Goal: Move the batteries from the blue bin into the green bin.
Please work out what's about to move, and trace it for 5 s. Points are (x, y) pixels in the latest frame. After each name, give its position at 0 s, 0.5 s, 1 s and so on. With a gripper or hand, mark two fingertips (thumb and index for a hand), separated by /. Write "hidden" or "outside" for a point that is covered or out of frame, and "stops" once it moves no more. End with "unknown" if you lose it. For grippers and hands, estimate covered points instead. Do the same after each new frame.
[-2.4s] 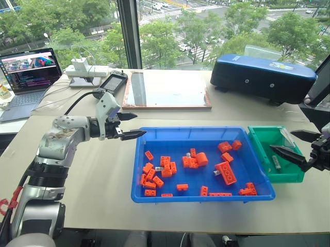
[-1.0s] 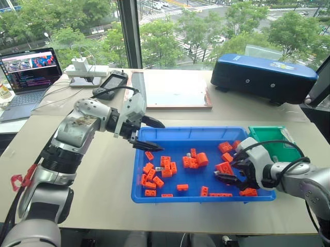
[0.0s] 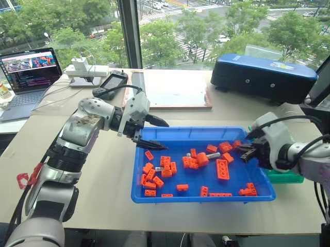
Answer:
grey battery: (213, 155) (212, 155) (211, 154) (213, 155) (213, 156) (260, 129) (281, 136) (286, 142) hidden hidden hidden
rounded orange block: (202, 159) (201, 159) (201, 159) (201, 159) (201, 159) (203, 160) (200, 159) (200, 159) (201, 159) (200, 159) (217, 142)
large orange brick: (223, 169) (222, 169) (222, 169) (223, 170) (225, 172) stops
left gripper: (169, 126)/(168, 148) (169, 125)/(168, 148) (168, 125)/(168, 147) (165, 125)/(166, 147) (165, 125)/(166, 148) (173, 126)/(173, 148) (182, 127)/(181, 151) (179, 124)/(180, 146) (163, 131)/(165, 152) (160, 136)/(161, 157) (161, 138)/(161, 161)
right gripper: (235, 147)/(240, 156) (226, 151)/(229, 158) (220, 148)/(213, 161) (211, 148)/(207, 160) (211, 152)/(207, 158) (242, 122)/(237, 128) (277, 132)/(271, 137) (262, 122)/(250, 137) (218, 138)/(212, 159) (200, 150)/(198, 167) (218, 136)/(213, 147)

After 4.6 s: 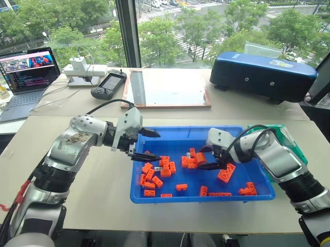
grey battery: (188, 158) (187, 158) (184, 158) (186, 158) (186, 158) (186, 158) (184, 158) (185, 158) (186, 156) (204, 145) (248, 127)
rounded orange block: (200, 159) (221, 137) hidden hidden (232, 138) (232, 138) hidden (230, 138) (230, 138) hidden (231, 138)
square orange block: (192, 163) (190, 164) (188, 164) (189, 164) (189, 164) (225, 137) (226, 142) hidden hidden hidden (228, 142)
left gripper: (161, 136)/(161, 158) (161, 139)/(161, 162) (159, 137)/(160, 159) (158, 137)/(159, 159) (158, 137)/(158, 160) (159, 137)/(159, 159) (160, 137)/(160, 159) (160, 137)/(160, 159) (160, 136)/(160, 158) (164, 137)/(164, 158) (171, 135)/(168, 157)
right gripper: (199, 151)/(196, 167) (223, 132)/(217, 143) (210, 130)/(204, 148) (196, 144)/(191, 162) (190, 158)/(185, 172) (227, 133)/(221, 142) (208, 133)/(200, 151) (184, 148)/(179, 166) (187, 149)/(182, 163) (206, 139)/(199, 153) (252, 122)/(239, 134)

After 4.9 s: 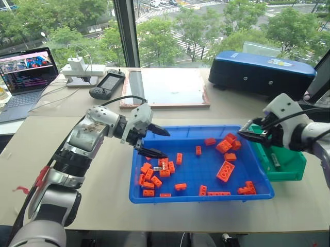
grey battery: (246, 126) (255, 131) (249, 133) (251, 132) (272, 136) (269, 152) hidden (266, 155) (266, 155) (266, 155) hidden
small orange block: (165, 165) (165, 165) (165, 165) (165, 165) (165, 165) (164, 165) (163, 165) (163, 165) (163, 165) (196, 142) hidden
left gripper: (170, 135)/(168, 156) (172, 136)/(169, 157) (172, 135)/(168, 156) (171, 135)/(166, 156) (170, 136)/(166, 157) (168, 137)/(165, 158) (153, 135)/(151, 156) (150, 135)/(148, 156) (150, 135)/(150, 157) stops
right gripper: (250, 121)/(237, 133) (260, 127)/(245, 137) (255, 128)/(240, 138) (257, 127)/(241, 137) (277, 131)/(263, 139) (272, 123)/(255, 128) (197, 143)/(187, 161) (173, 152)/(169, 174) (170, 159)/(168, 175) (198, 137)/(194, 149) (185, 143)/(181, 159)
human hand: outside outside outside outside outside outside outside (3, 136)/(9, 137) (1, 142)/(5, 142) outside outside

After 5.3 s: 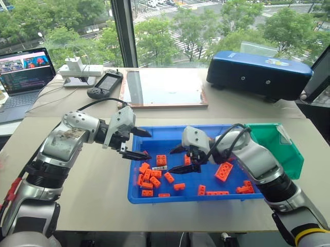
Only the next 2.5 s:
grey battery: (159, 168) (159, 168) (157, 167) (181, 161) (223, 153) (265, 145)
left gripper: (152, 136)/(152, 157) (152, 140)/(152, 161) (152, 142)/(152, 164) (152, 137)/(154, 159) (152, 130)/(156, 150) (152, 122)/(158, 142)
right gripper: (169, 152)/(167, 171) (163, 164)/(161, 173) (161, 164)/(160, 170) (187, 156)/(183, 162) (231, 143)/(224, 152) (274, 131)/(264, 141)

